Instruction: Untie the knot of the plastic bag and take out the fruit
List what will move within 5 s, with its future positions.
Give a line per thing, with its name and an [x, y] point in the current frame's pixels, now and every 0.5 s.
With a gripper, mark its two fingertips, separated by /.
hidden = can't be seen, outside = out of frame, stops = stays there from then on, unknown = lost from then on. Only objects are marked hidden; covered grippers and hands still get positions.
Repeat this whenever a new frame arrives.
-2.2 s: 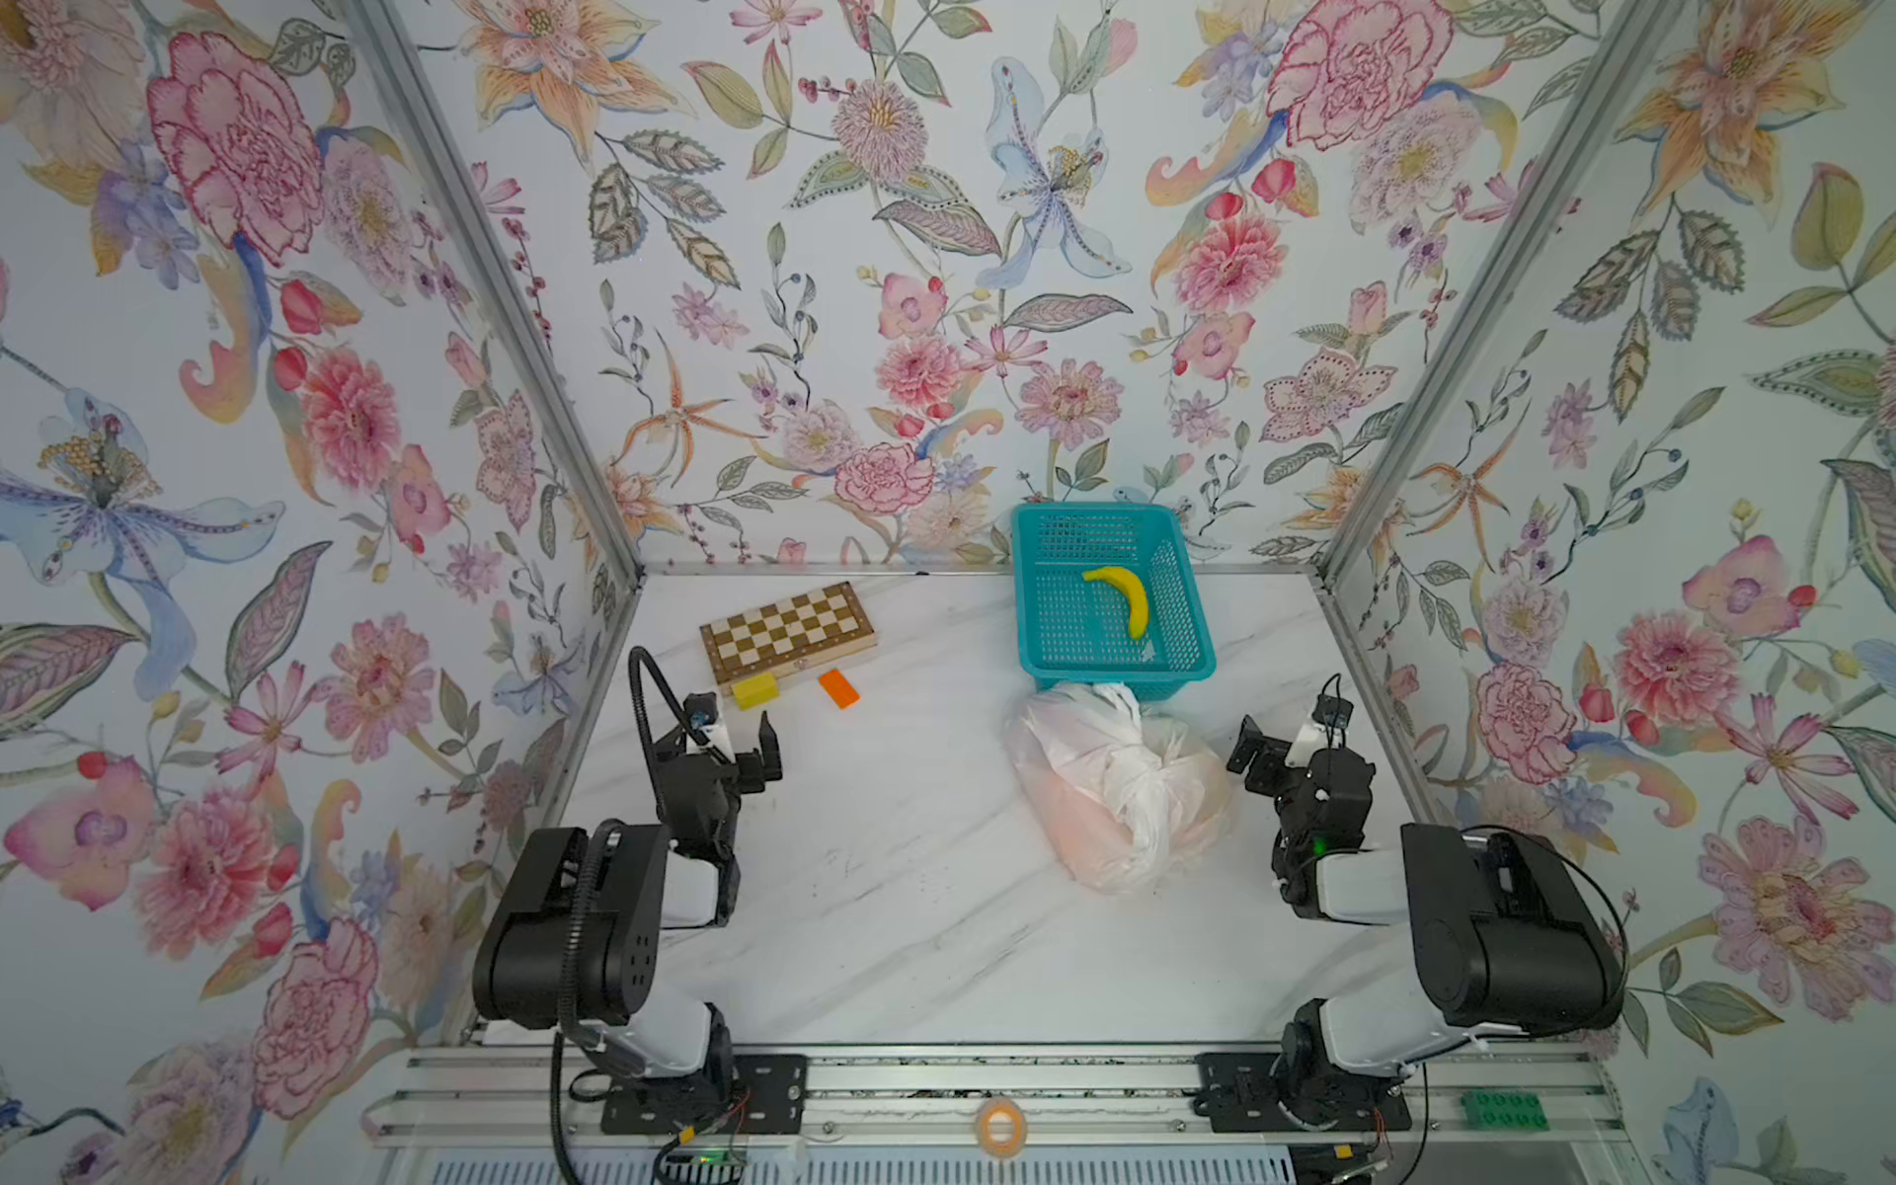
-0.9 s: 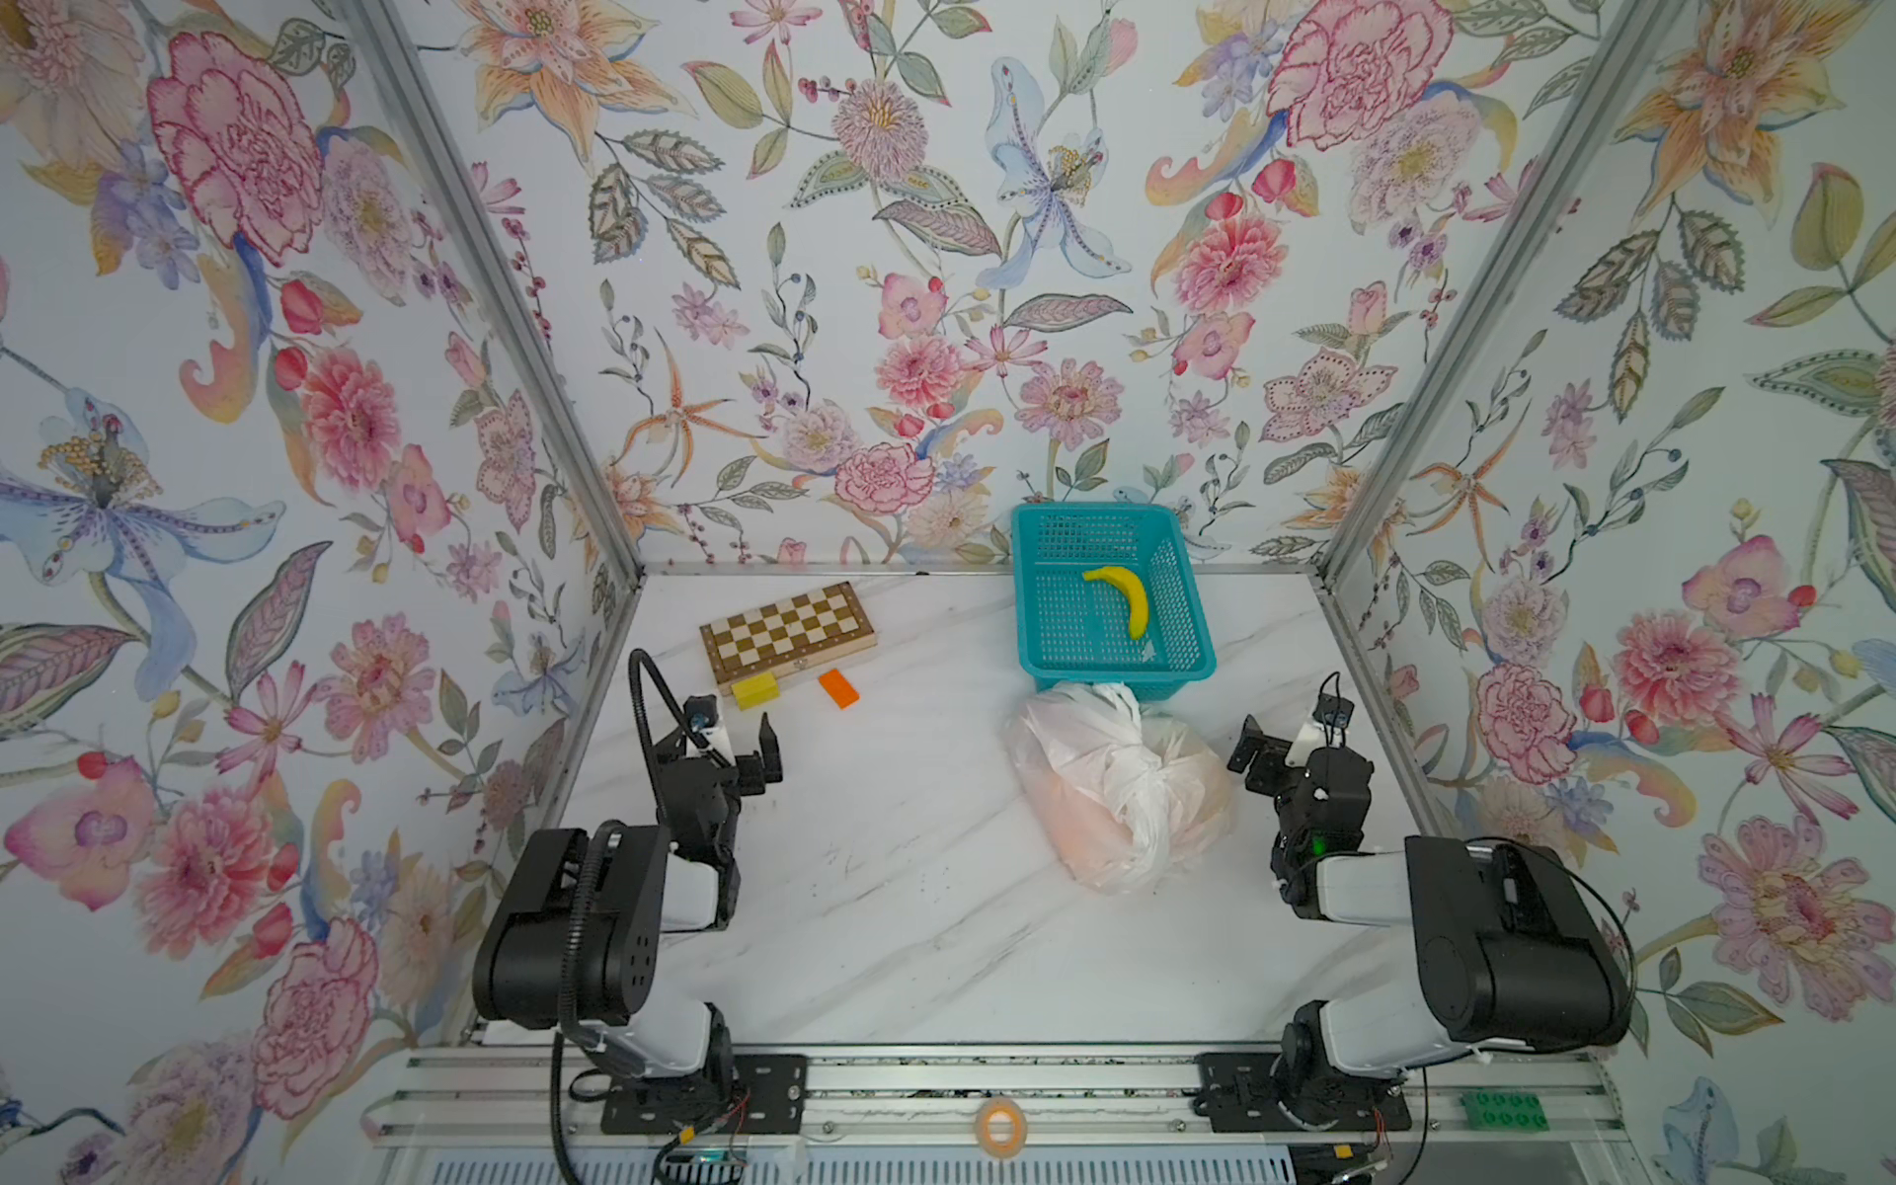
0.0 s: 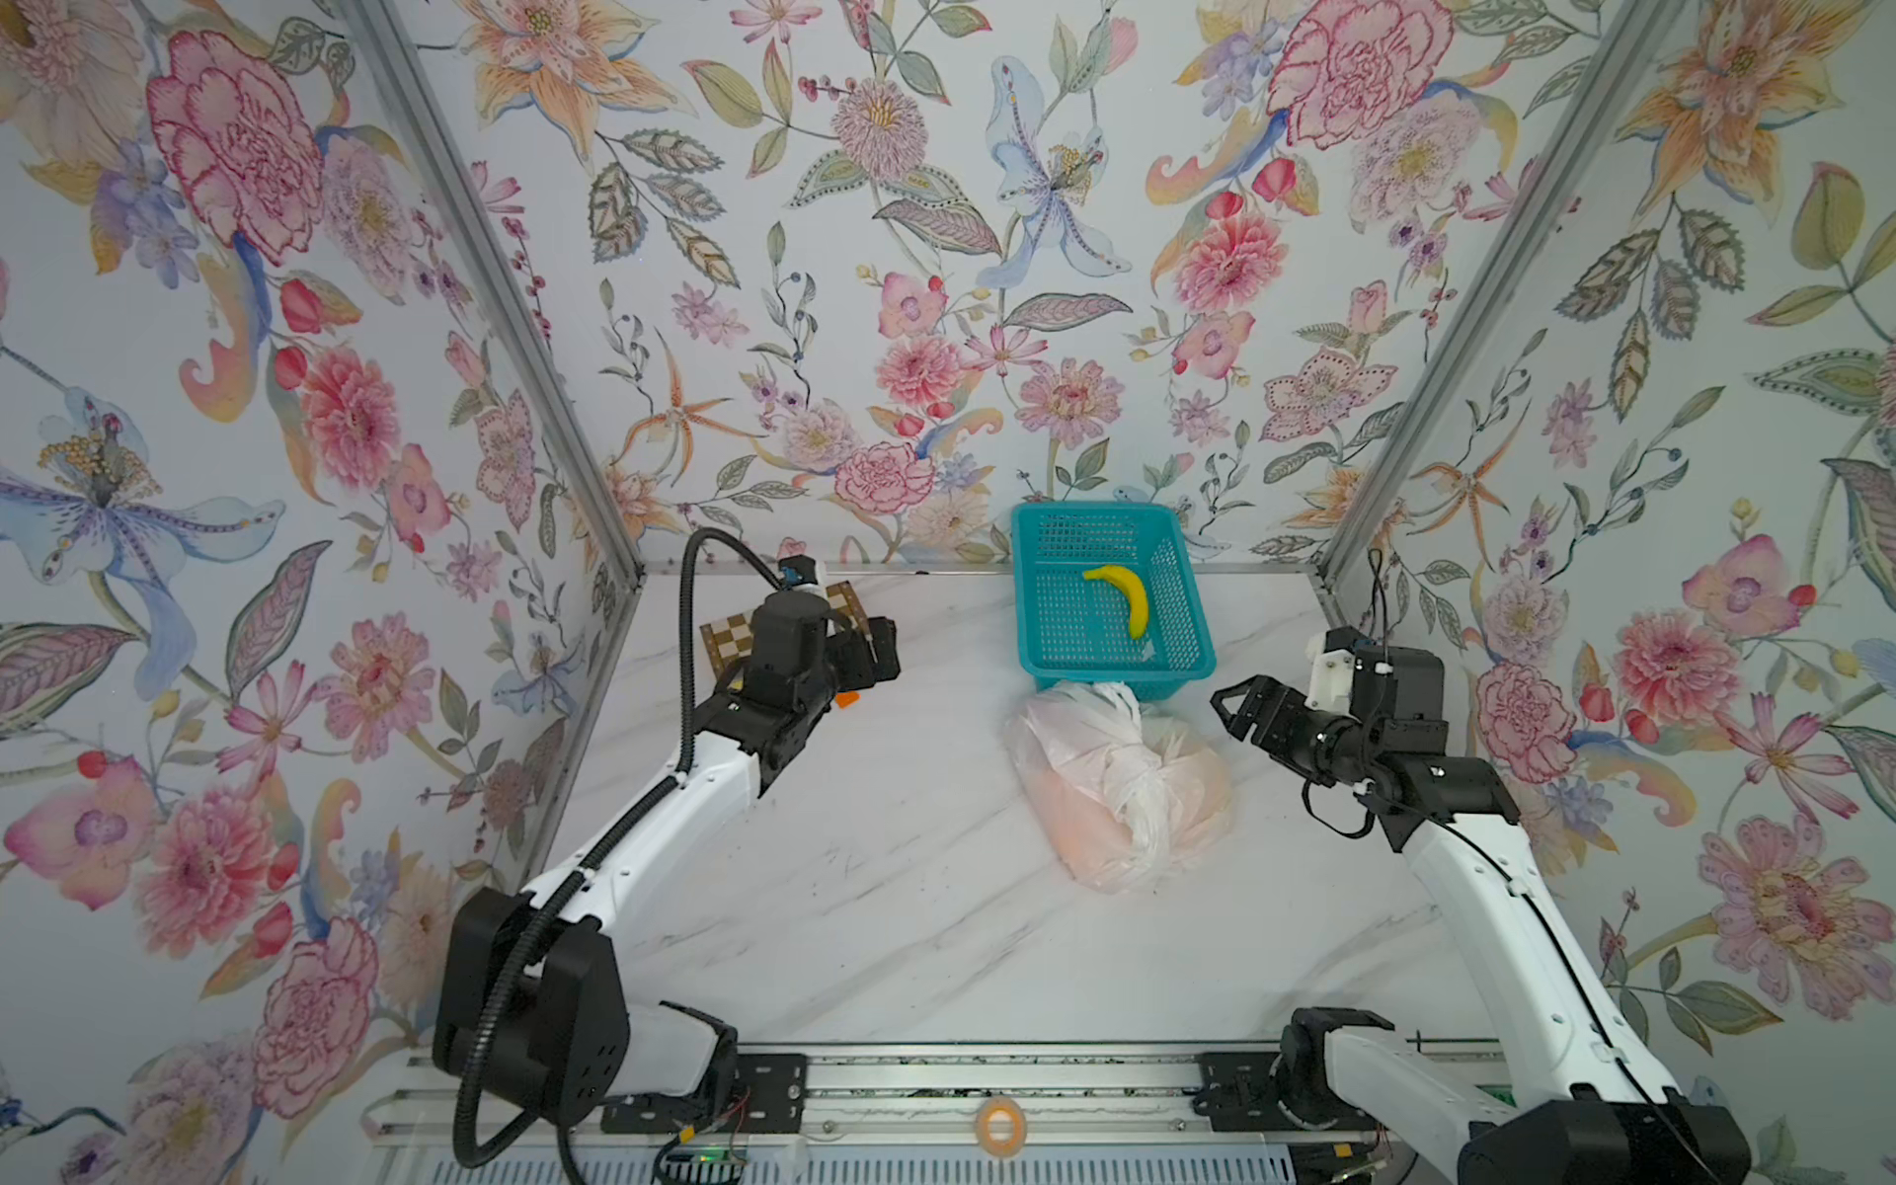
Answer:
robot's left gripper: [823, 641]/[896, 629] [1032, 678]/[1091, 683] [1096, 727]/[1144, 739] [1111, 769]/[1126, 774] [1095, 771]/[1097, 771] [1048, 751]/[1050, 752] [1031, 736]/[1033, 737] [1033, 729]/[1035, 729] [996, 719]/[1014, 723] [1038, 656]/[1071, 687] [1059, 705]/[1076, 744]
robot's right gripper: [1215, 698]/[1262, 726] [1170, 755]/[1209, 785] [1163, 771]/[1192, 796] [1166, 780]/[1177, 791] [1171, 793]/[1172, 794] [1195, 806]/[1197, 808] [1174, 735]/[1201, 755] [1103, 772]/[1118, 777] [1135, 780]/[1137, 781] stops

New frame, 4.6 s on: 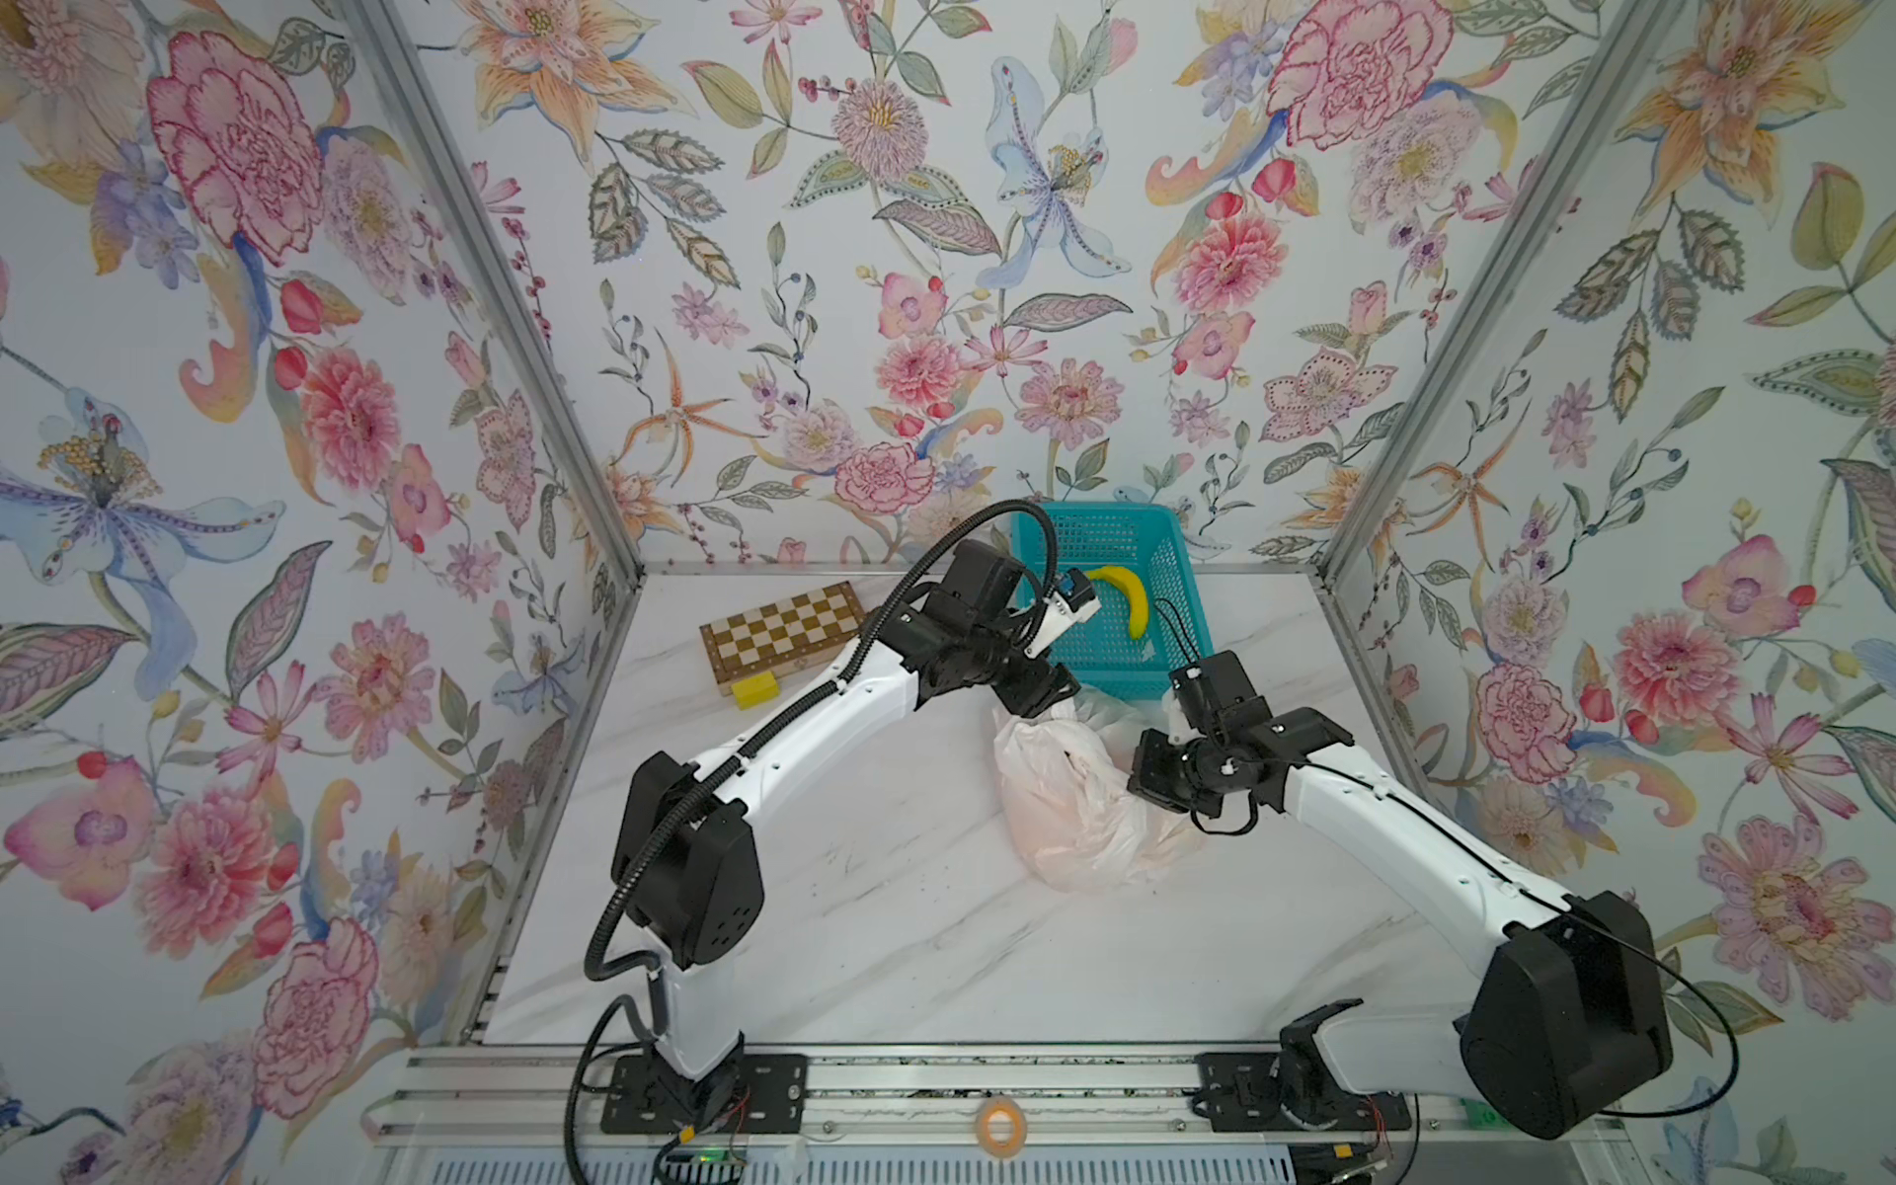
white plastic bag: [1090, 785] [1089, 788] [1088, 790] [1071, 779] [1055, 769] [1053, 772] [1050, 776] [1049, 781] [1051, 779] [1046, 769] [1041, 756]
robot's left gripper: [1051, 656]/[1078, 692] [1059, 710]/[1075, 749] [1071, 728]/[1073, 731] [1034, 667]/[1037, 668] [1014, 639]/[1026, 641] [979, 655]/[1001, 656] [965, 706]/[1023, 703] [963, 737]/[1015, 737] [976, 733]/[986, 733] [932, 730]/[938, 729] [891, 718]/[895, 717]
robot's right gripper: [1125, 782]/[1128, 783] [1122, 782]/[1125, 783] [1124, 779]/[1126, 780] [1121, 788]/[1124, 789] [1064, 822]/[1085, 826] [1113, 719]/[1135, 731] [1045, 731]/[1077, 746] [1008, 735]/[1070, 746] [1055, 726]/[1058, 726] [1109, 687]/[1109, 687] [1195, 667]/[1195, 667]

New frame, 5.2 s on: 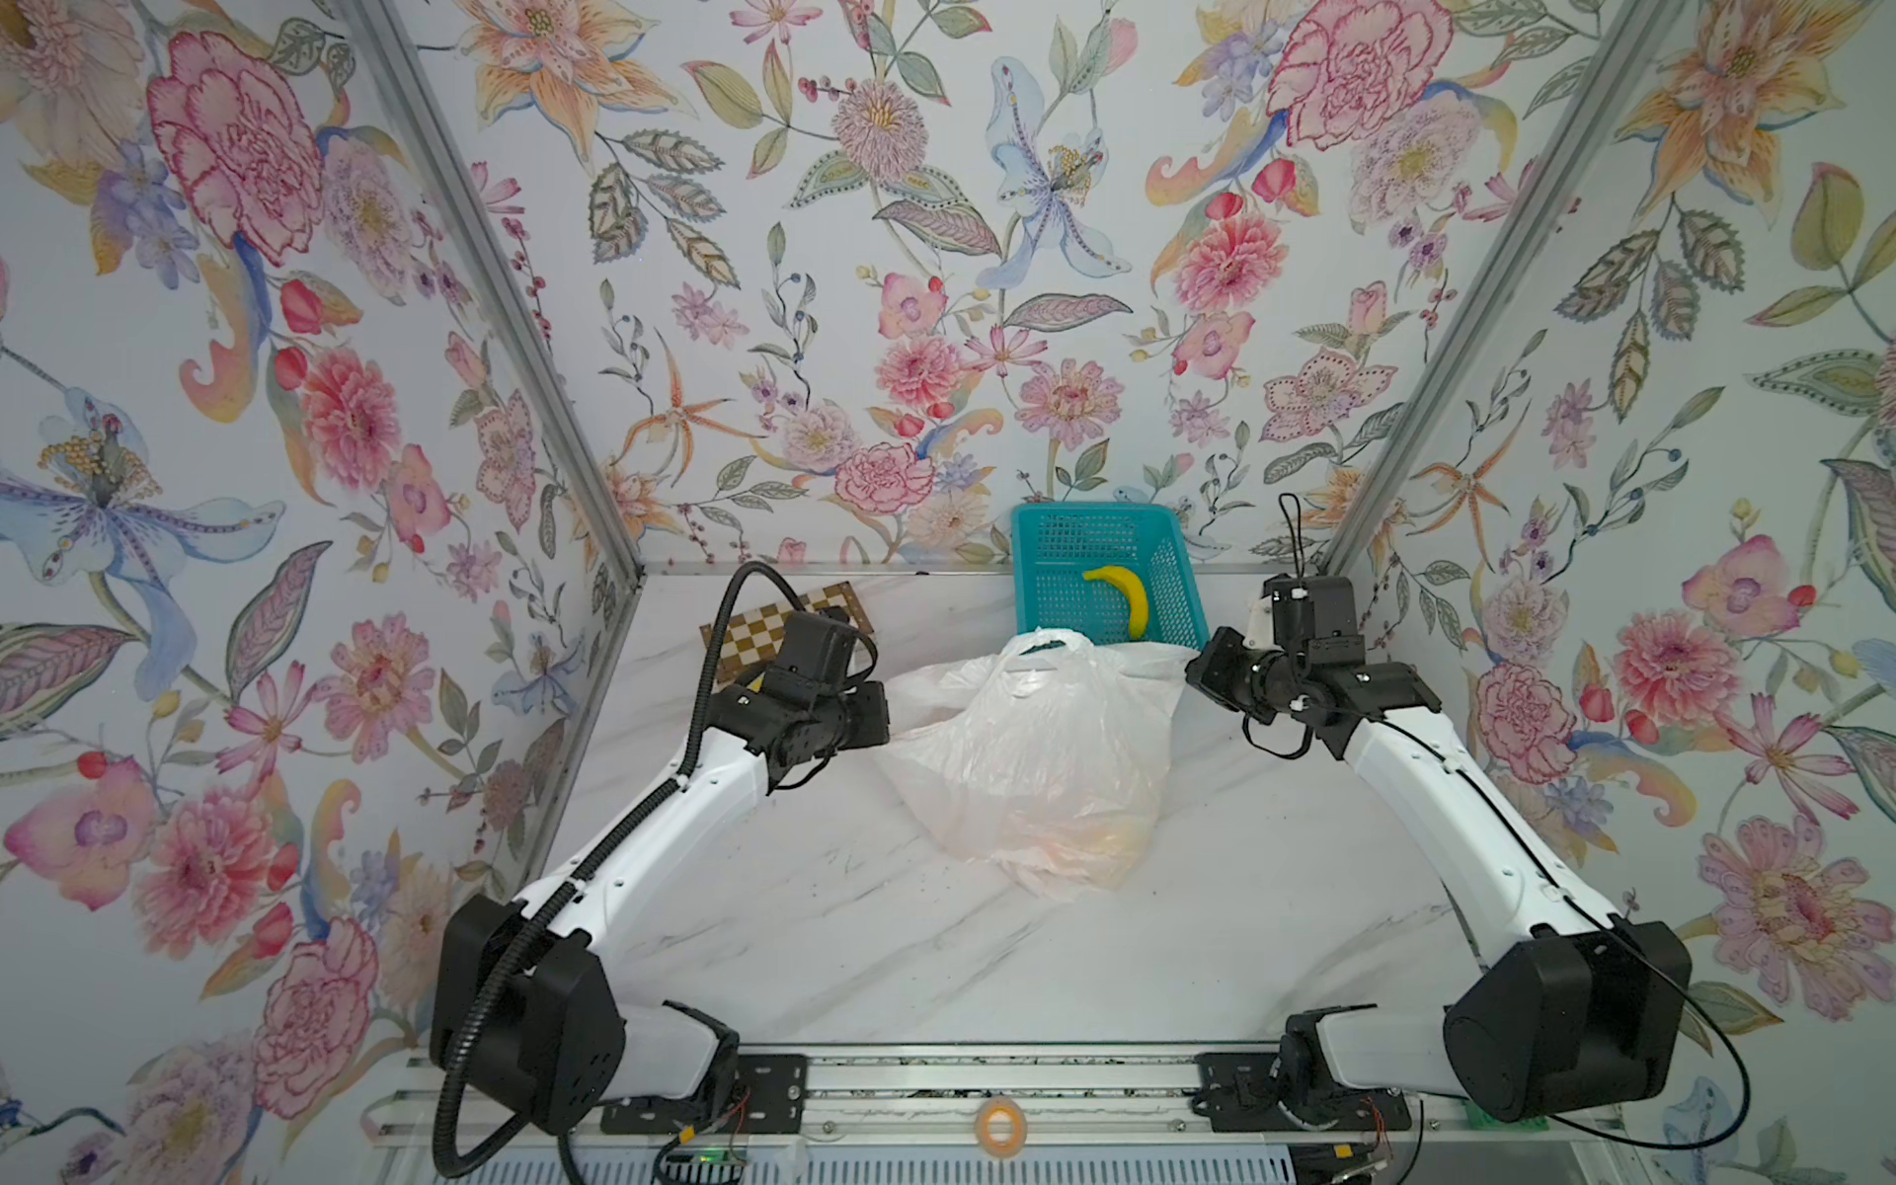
white plastic bag: [1040, 750] [1022, 752] [1016, 758] [1016, 758] [1015, 754] [1015, 747] [1014, 740] [1019, 739] [1022, 741] [1013, 767] [1007, 770]
robot's left gripper: [868, 714]/[879, 713] [894, 622]/[939, 624] [953, 634]/[1007, 649] [988, 684]/[1002, 690] [998, 656]/[999, 657] [982, 587]/[984, 588] [977, 563]/[987, 563] [912, 590]/[958, 589] [925, 682]/[985, 681] [886, 826]/[943, 834] [888, 776]/[949, 784]
robot's right gripper: [1190, 665]/[1190, 665] [1161, 638]/[1189, 657] [1044, 635]/[1085, 651] [1035, 648]/[1079, 665] [996, 687]/[1051, 675] [1002, 772]/[1006, 770] [1004, 908]/[1019, 897] [994, 781]/[1050, 765] [1031, 708]/[1106, 716] [1045, 851]/[1117, 840] [1032, 810]/[1108, 804]

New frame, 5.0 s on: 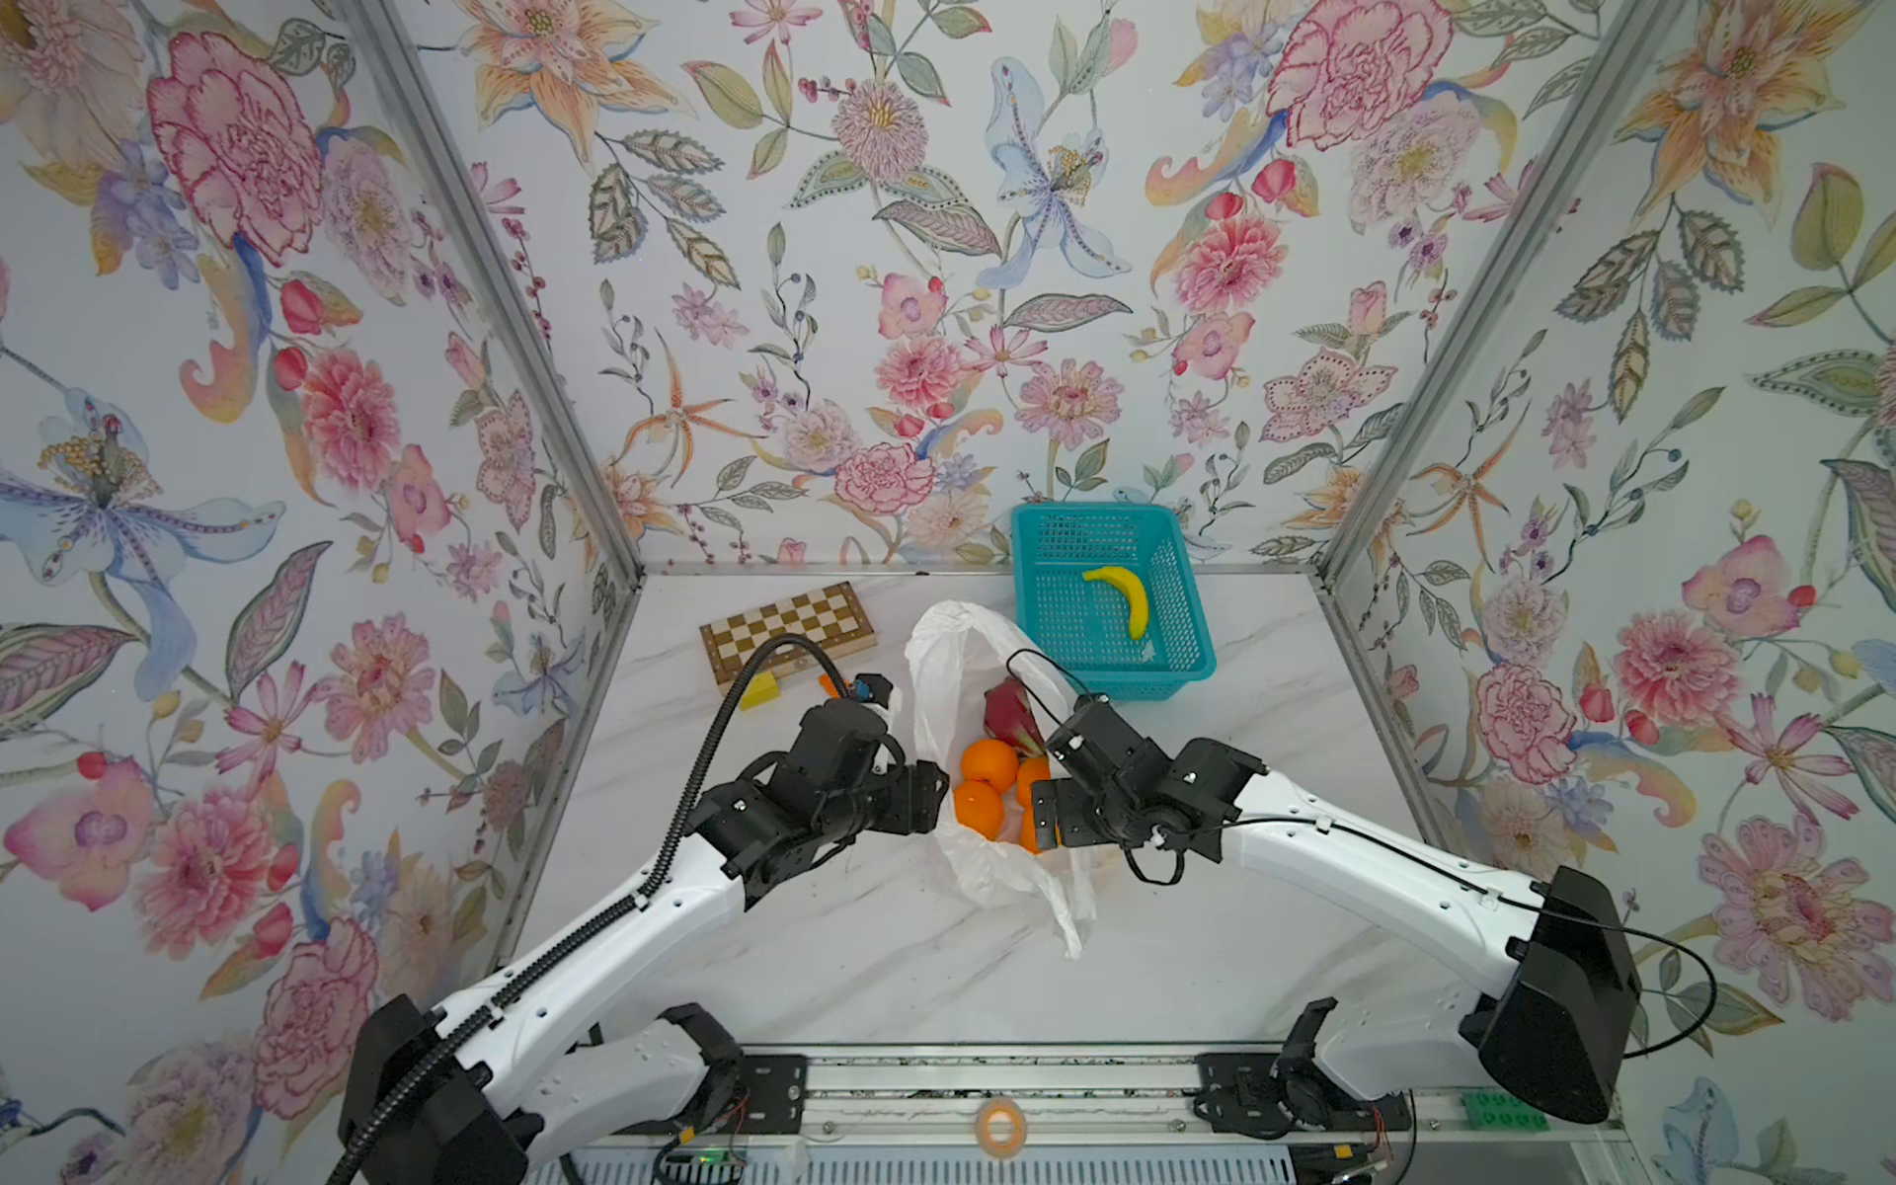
orange: [990, 764] [990, 764] [990, 764] [990, 764] [990, 764] [990, 764] [986, 758] [993, 718] [1000, 678] [1016, 655] [1033, 642]
robot's left gripper: [888, 776]/[949, 784] [952, 710]/[1003, 712] [983, 732]/[1027, 740] [975, 735]/[1018, 746] [957, 738]/[1005, 751] [966, 744]/[1013, 756] [969, 746]/[1008, 755] [974, 722]/[1013, 731] [985, 661]/[1021, 679] [1019, 621]/[1046, 663] [1042, 602]/[1065, 650]
robot's right gripper: [1032, 810]/[1108, 804] [1031, 779]/[1108, 779] [1052, 776]/[1128, 787] [1061, 768]/[1135, 781] [1063, 765]/[1138, 779] [1061, 764]/[1134, 777] [1062, 757]/[1135, 771] [1072, 721]/[1139, 748] [1077, 680]/[1130, 718] [1074, 605]/[1098, 646] [1039, 616]/[1060, 649]

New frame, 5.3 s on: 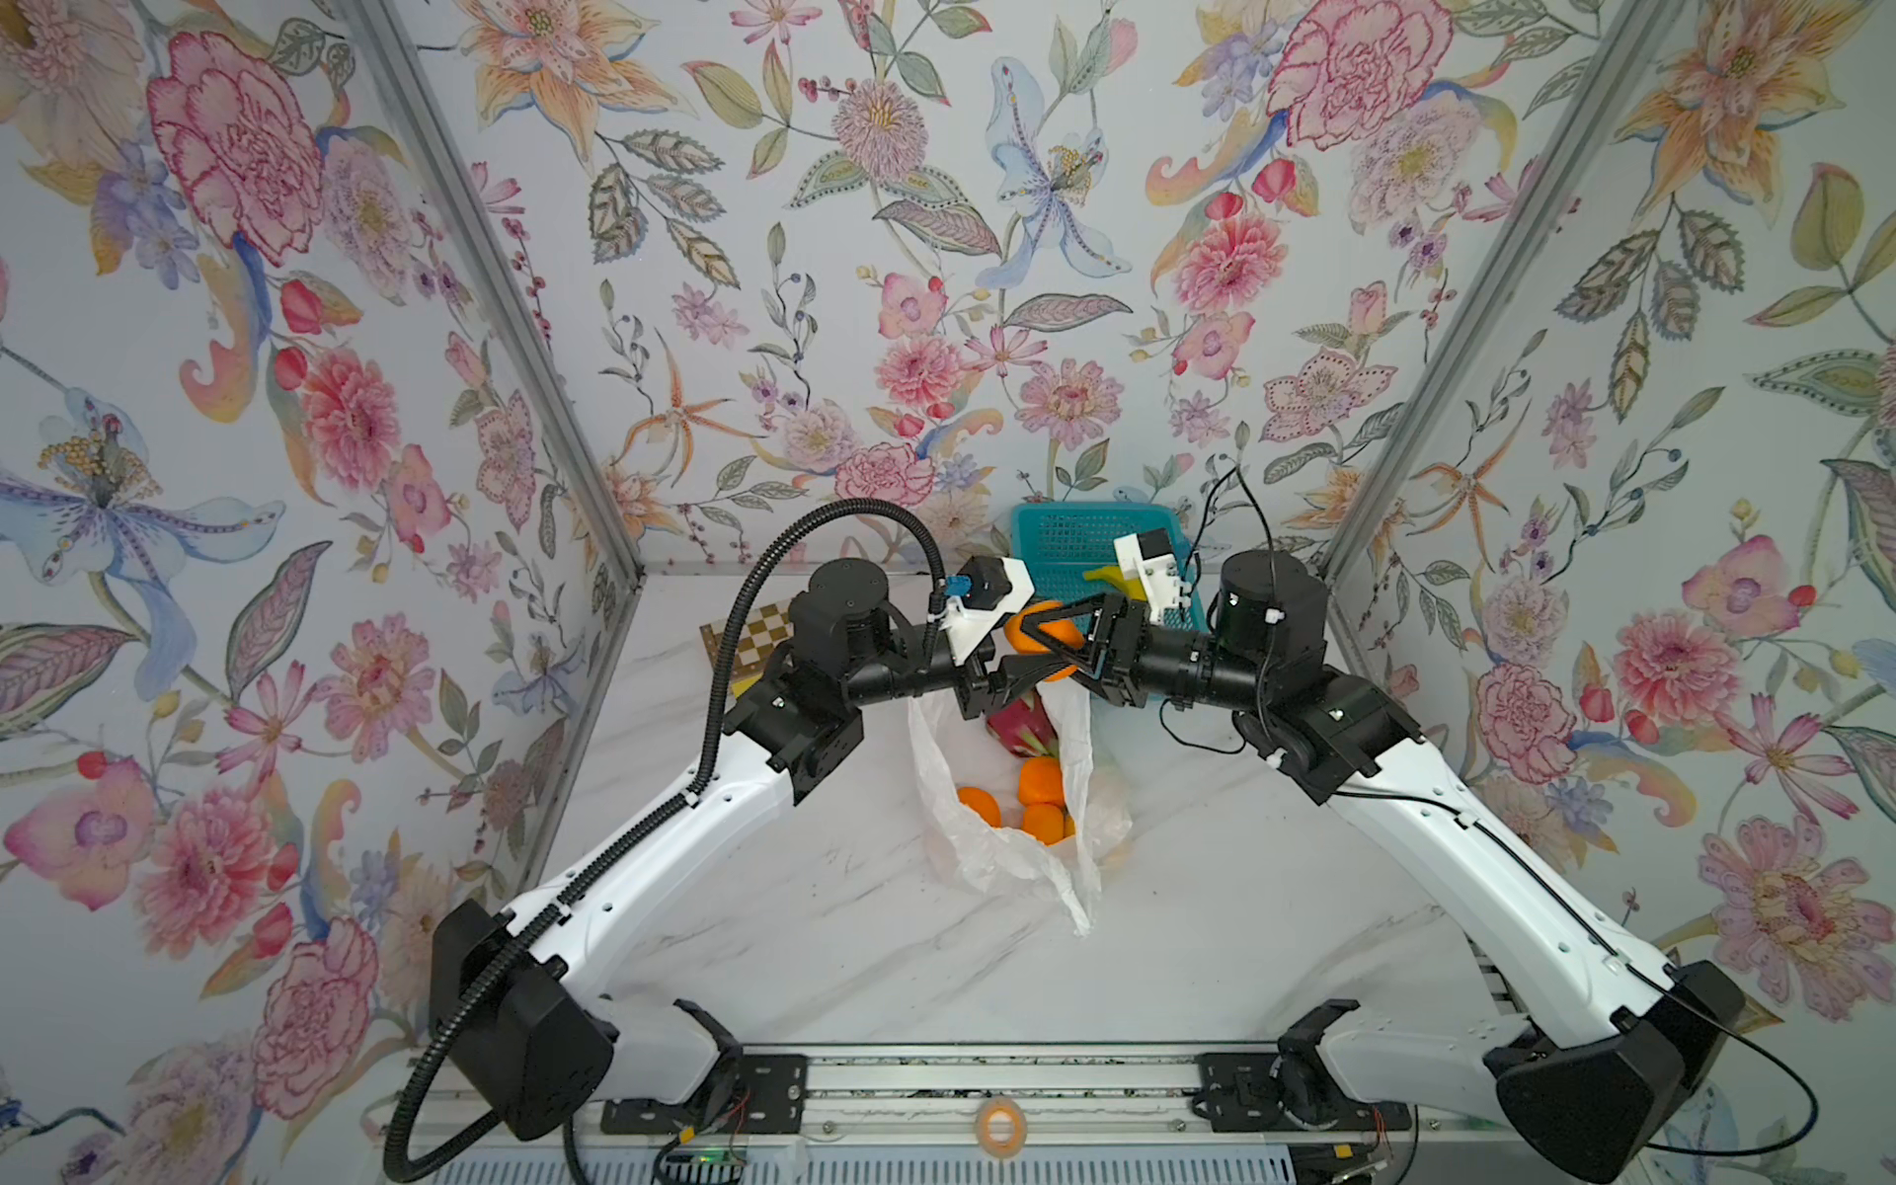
orange: [1043, 634] [1089, 605] [1117, 566] [1094, 579] [1084, 595] stops
robot's left gripper: [1055, 608]/[1075, 658] [1038, 587]/[1081, 670] [1017, 570]/[1076, 634] [1012, 588]/[1072, 644] [1012, 585]/[1072, 640] [1001, 570]/[1066, 621] [974, 563]/[1049, 599] [986, 681]/[1040, 717] [993, 751]/[1038, 777] [935, 863]/[978, 884] [956, 793]/[1006, 813]
robot's right gripper: [1026, 627]/[1041, 648] [1073, 592]/[1088, 613] [1117, 544]/[1142, 566] [1077, 566]/[1104, 584] [1072, 573]/[1101, 587] [1067, 582]/[1113, 603] [1106, 534]/[1156, 561] [1095, 648]/[1154, 672] [1061, 765]/[1123, 780] [1018, 874]/[1085, 869] [1026, 886]/[1095, 876]

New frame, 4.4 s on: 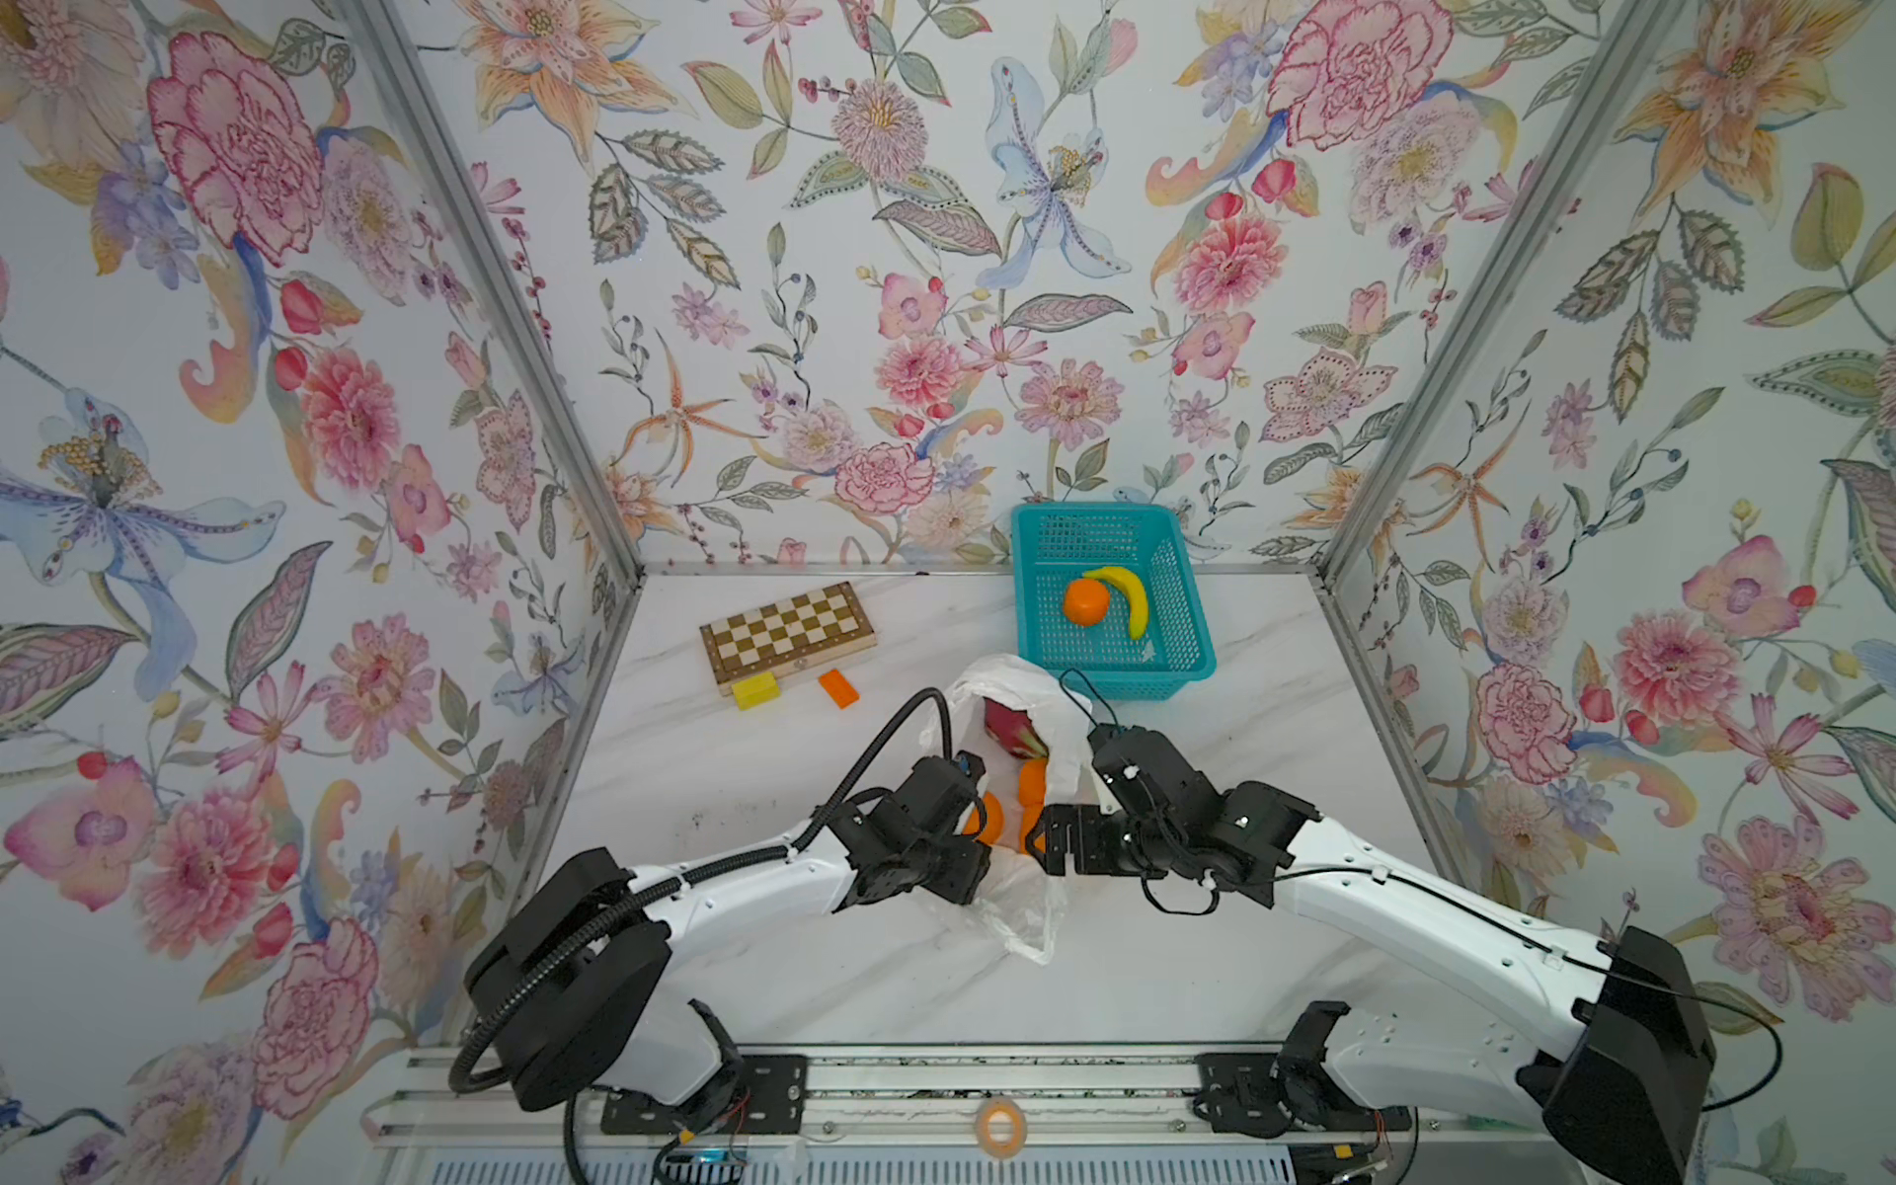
orange: [978, 818] [976, 819] [975, 820] [975, 821] [975, 821] [964, 812] [971, 813] [978, 814] [956, 774] [978, 752] hidden
robot's left gripper: [945, 849]/[988, 870] [941, 822]/[990, 842] [966, 784]/[1013, 807] [961, 792]/[1006, 819] [962, 796]/[998, 818] [953, 786]/[988, 806] [972, 712]/[1009, 736] [996, 643]/[1034, 681] [1006, 639]/[1042, 679] [971, 752]/[1003, 784] [964, 740]/[1001, 774]
robot's right gripper: [1022, 840]/[1089, 843] [1027, 889]/[1096, 879] [1018, 880]/[1090, 868] [1025, 824]/[1098, 819] [1032, 775]/[1103, 777] [1062, 718]/[1122, 742] [1093, 680]/[1143, 713] [1112, 622]/[1144, 658] [1107, 615]/[1136, 656] [1104, 653]/[1140, 695] [1101, 655]/[1138, 697]

